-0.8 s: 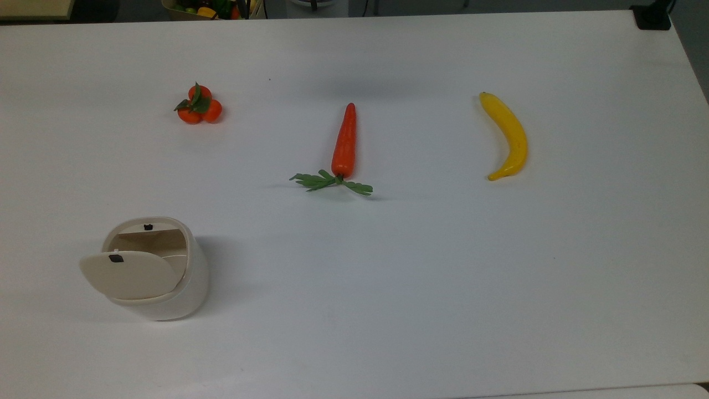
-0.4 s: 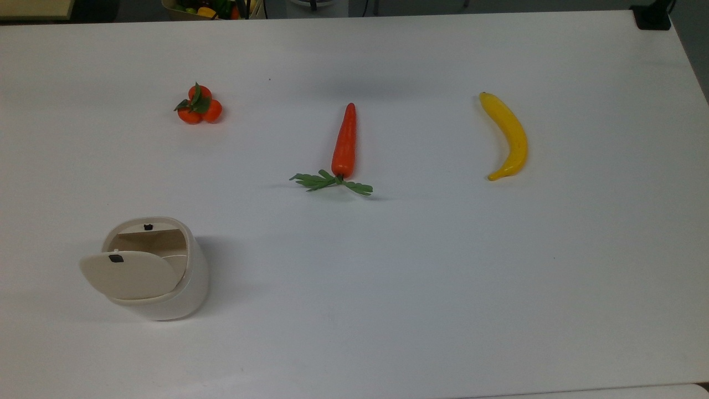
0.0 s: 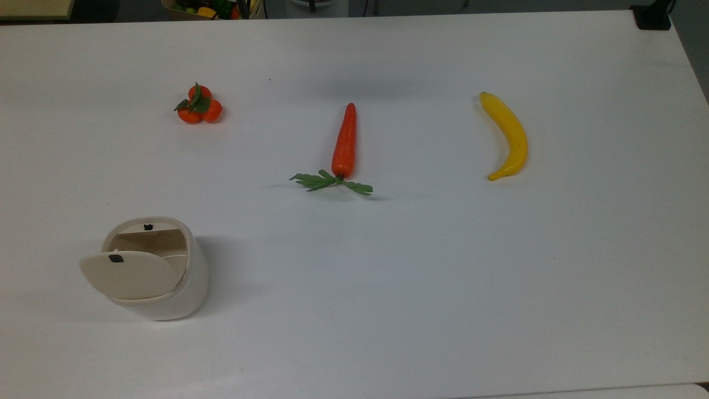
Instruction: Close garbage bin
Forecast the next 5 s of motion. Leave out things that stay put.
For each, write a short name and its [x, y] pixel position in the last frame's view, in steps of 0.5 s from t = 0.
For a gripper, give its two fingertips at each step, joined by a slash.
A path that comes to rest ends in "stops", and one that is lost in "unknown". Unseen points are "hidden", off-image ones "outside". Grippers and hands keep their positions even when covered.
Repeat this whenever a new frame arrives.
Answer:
white bin lid: [130, 275] [130, 275] [130, 275] [130, 275] [130, 275] [130, 275] [130, 275] [130, 275] [130, 272] [134, 263] [140, 258]
gripper: [247, 16]/[310, 10] [268, 25]/[291, 22] [283, 29]/[284, 29] [271, 78]/[272, 78] [211, 130]/[211, 130] [166, 194]/[166, 194] [123, 242]/[124, 242] [108, 267]/[109, 267] [107, 271]/[107, 272] [119, 255]/[120, 255] [134, 235]/[135, 236]

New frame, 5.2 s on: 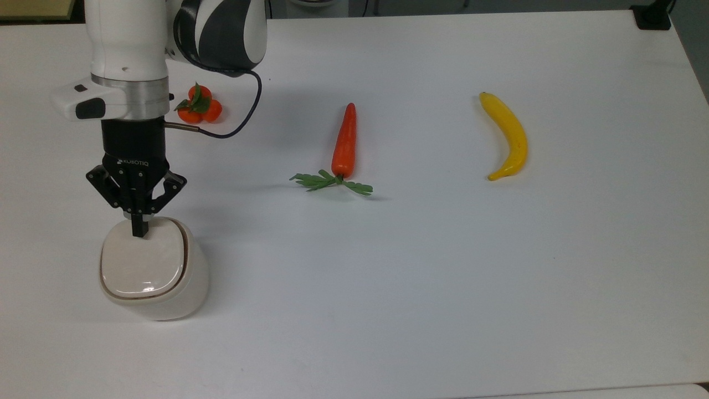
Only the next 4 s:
gripper: [139, 235]/[140, 235] [147, 235]/[148, 235] [148, 236]/[148, 236] [158, 216]/[159, 216] [171, 126]/[194, 126] [178, 41]/[238, 34] outside outside [234, 26]/[299, 24]

